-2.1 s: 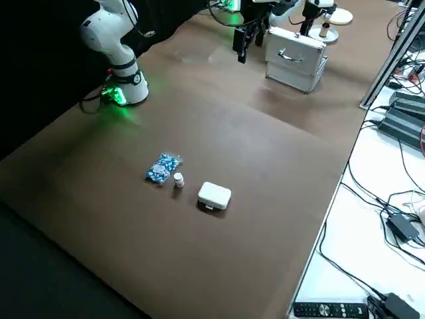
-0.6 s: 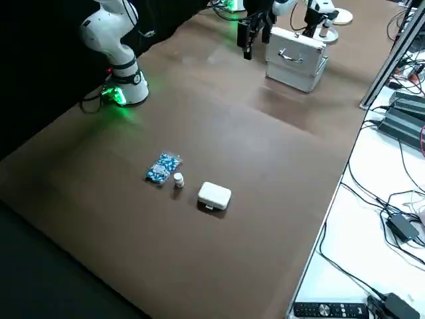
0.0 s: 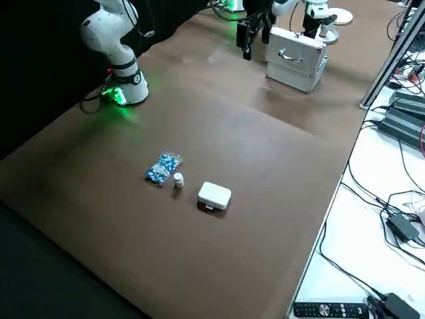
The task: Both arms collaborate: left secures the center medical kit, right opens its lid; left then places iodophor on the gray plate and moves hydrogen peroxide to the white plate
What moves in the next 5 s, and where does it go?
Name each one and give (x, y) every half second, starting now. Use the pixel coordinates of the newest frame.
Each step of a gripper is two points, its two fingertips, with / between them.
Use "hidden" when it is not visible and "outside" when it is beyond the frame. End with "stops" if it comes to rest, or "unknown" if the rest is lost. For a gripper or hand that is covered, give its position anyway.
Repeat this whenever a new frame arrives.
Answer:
small white hydrogen peroxide bottle: hidden hidden hidden hidden hidden hidden hidden (327, 35) (335, 24) (342, 13) (347, 5)
right gripper: (306, 49)/(314, 50) (306, 50)/(313, 52) (306, 52)/(312, 54) (306, 53)/(312, 55) (306, 51)/(312, 53) (306, 49)/(312, 51) (309, 45)/(315, 45) (317, 35)/(324, 31) outside outside outside

